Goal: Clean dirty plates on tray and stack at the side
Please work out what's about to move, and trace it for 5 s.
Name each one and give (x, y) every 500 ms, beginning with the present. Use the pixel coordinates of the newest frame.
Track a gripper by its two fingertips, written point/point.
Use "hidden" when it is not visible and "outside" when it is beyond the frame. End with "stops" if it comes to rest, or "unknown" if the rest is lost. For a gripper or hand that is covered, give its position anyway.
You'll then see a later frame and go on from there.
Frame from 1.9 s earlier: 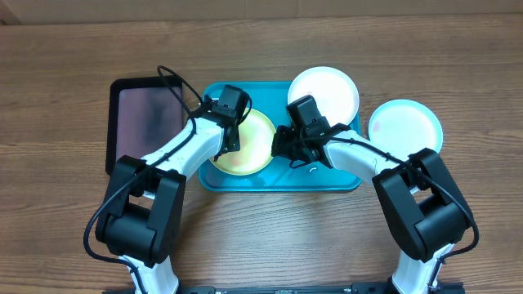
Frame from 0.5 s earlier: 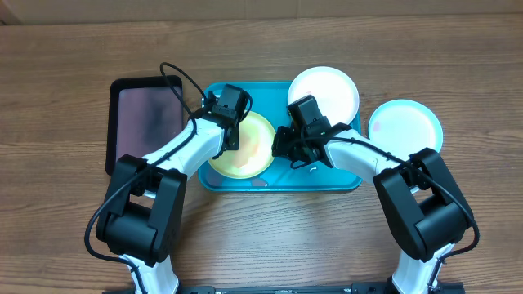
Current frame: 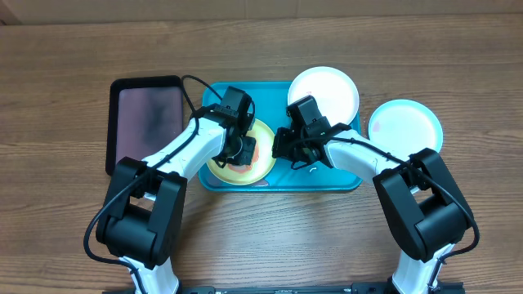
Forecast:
yellow plate: (241, 151) (242, 148) (242, 146) (243, 145) (239, 152) (248, 156) (270, 142) (291, 120) (301, 106) (298, 118) (330, 123)
green and pink sponge: (239, 162) (233, 153) (237, 147) (246, 143) (232, 163) (236, 133) (231, 121) (228, 124) stops
robot's left gripper: (242, 158)/(242, 158) (223, 130)/(223, 130) (243, 164)/(244, 164) (256, 134)/(256, 134) (216, 157)/(216, 157) (248, 118)/(248, 118) (228, 111)/(228, 111) (228, 117)/(228, 117) stops
robot's right gripper: (278, 150)/(279, 150) (279, 150)/(279, 150) (279, 150)/(280, 150) (279, 149)/(280, 150) (278, 152)/(278, 152) (284, 160)/(284, 160) (309, 142)/(309, 142) (333, 126)/(333, 126) (334, 118)/(334, 118) (330, 125)/(330, 125) (351, 132)/(351, 132)

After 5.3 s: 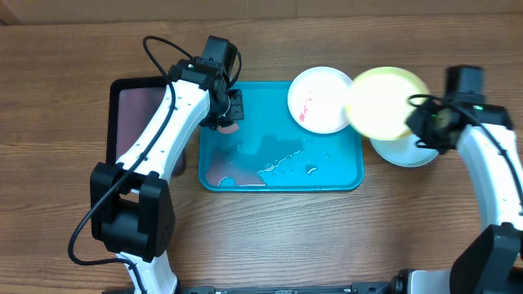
yellow plate: (387, 103) (408, 127) (406, 131) stops
white plate: (323, 100) (323, 100) (323, 100) (323, 101) (316, 109) (295, 128) (273, 147) (273, 145) (270, 133) stops
green and pink sponge: (228, 125) (228, 125) (228, 124) (228, 123) (228, 123) (228, 123) (229, 123) (238, 125) (247, 130) (250, 135) (265, 132)
robot's left gripper: (228, 118)/(228, 118) (228, 118)/(228, 118) (228, 118)/(228, 118) (228, 115)/(229, 115) (228, 115)/(229, 115) (228, 115)/(229, 115) (229, 115)/(229, 115) (238, 119)/(239, 119) (246, 123)/(246, 123) (248, 131)/(248, 131) (277, 141)/(278, 141)
robot's right gripper: (415, 127)/(415, 127) (445, 149)/(446, 150) (408, 115)/(421, 127) (347, 118)/(358, 125) (348, 135)/(348, 135) (299, 163)/(311, 164) (299, 138)/(321, 136) (308, 140)/(311, 140) (308, 143)/(308, 143) stops

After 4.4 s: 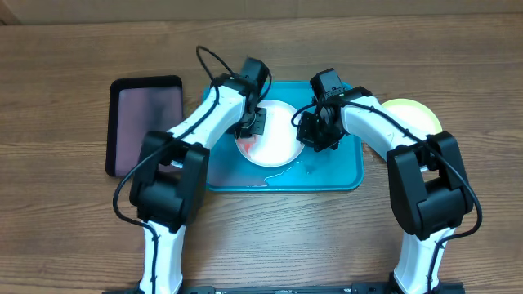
white plate: (270, 133) (271, 134) (271, 135) (272, 139) (273, 140) (277, 135) (280, 128) (273, 134) (267, 143) (268, 148) (272, 144)
green and pink sponge: (248, 136) (263, 132) (268, 129) (262, 143) (265, 153) (268, 153) (265, 138) (269, 129) (268, 135) (261, 146) (260, 142)
robot's left gripper: (247, 130)/(248, 130) (272, 142)/(272, 142) (259, 118)/(259, 118) (244, 147)/(244, 147) (277, 156)/(277, 156) (261, 153)/(261, 153) (256, 128)/(256, 128) (263, 113)/(263, 114) (273, 127)/(273, 128) (253, 144)/(253, 144) (291, 142)/(291, 142)
robot's right gripper: (308, 144)/(308, 144) (308, 144)/(308, 144) (308, 145)/(308, 145) (306, 146)/(306, 146) (310, 146)/(310, 146) (311, 142)/(311, 142) (314, 145)/(314, 145) (304, 154)/(304, 154) (306, 155)/(306, 155) (305, 153)/(305, 153) (312, 148)/(312, 148)

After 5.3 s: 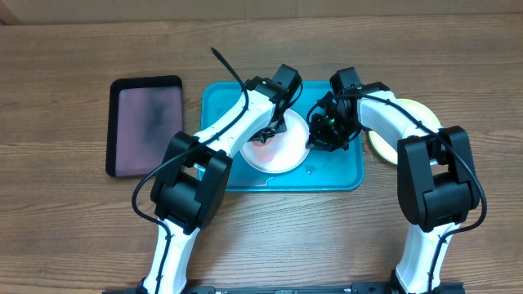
white plate: (275, 140) (274, 141) (274, 141) (275, 142) (289, 135) (311, 123) (328, 110) (327, 100) (330, 101) (363, 96) (384, 113)
green and pink sponge: (261, 138) (272, 147) (266, 143) (248, 123) (243, 115) stops
robot's left gripper: (260, 131)/(261, 131) (274, 159)/(274, 159) (278, 128)/(278, 128) (236, 134)/(237, 134) (235, 102)/(235, 102) (243, 112)/(244, 112) stops
robot's right gripper: (312, 148)/(312, 148) (313, 149)/(313, 149) (313, 149)/(313, 149) (311, 151)/(311, 151) (327, 143)/(328, 143) (350, 129)/(350, 129) (362, 123)/(362, 123) (358, 119)/(358, 119) (363, 121)/(363, 121) (397, 115)/(397, 115) (449, 139)/(449, 139)

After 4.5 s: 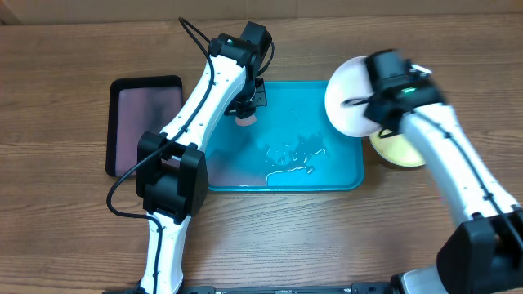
white plate: (363, 96) (384, 113) (405, 129) stops
green and pink sponge: (245, 118) (246, 117) (246, 117) (232, 116) (219, 109) hidden hidden hidden hidden hidden hidden
robot's left gripper: (244, 111)/(244, 111) (244, 111)/(244, 111) (244, 110)/(244, 110) (230, 105)/(230, 105) (216, 103)/(216, 103) (180, 132)/(181, 131) (180, 150)/(180, 149) (148, 138)/(148, 138) (157, 144)/(157, 143) (161, 115)/(161, 115) (159, 123)/(163, 123)
robot's right gripper: (397, 115)/(397, 115) (449, 139)/(449, 139) (431, 146)/(438, 153) (407, 115)/(437, 140) (376, 115)/(410, 133) (376, 111)/(410, 128) (375, 112)/(410, 129) (375, 114)/(410, 132) stops

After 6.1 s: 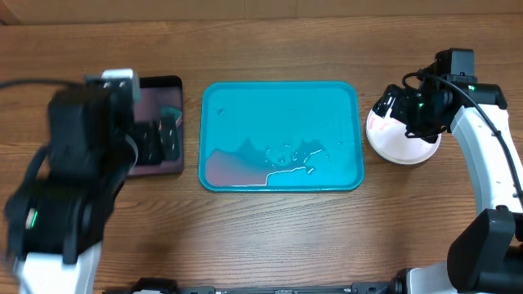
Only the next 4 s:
robot's left gripper: (117, 125)/(172, 122) (131, 164)/(183, 167) (175, 172)/(214, 175) (157, 190)/(195, 185) (158, 200)/(195, 192) (153, 205)/(188, 192) (153, 202)/(189, 189) (137, 181)/(174, 168) (134, 179)/(171, 167)

